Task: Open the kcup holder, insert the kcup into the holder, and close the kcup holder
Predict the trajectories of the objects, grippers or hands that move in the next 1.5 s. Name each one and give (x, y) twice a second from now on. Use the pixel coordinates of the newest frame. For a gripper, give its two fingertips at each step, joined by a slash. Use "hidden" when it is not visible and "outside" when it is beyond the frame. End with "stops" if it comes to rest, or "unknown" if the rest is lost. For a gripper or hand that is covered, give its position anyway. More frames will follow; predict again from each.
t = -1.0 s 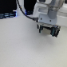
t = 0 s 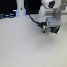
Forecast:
black kcup holder with metal latch: (49, 27) (49, 24) (50, 22) (50, 21)
robot gripper: (44, 33)/(54, 32) (47, 29)/(55, 28) (48, 24)/(55, 22) (48, 21)/(55, 19)

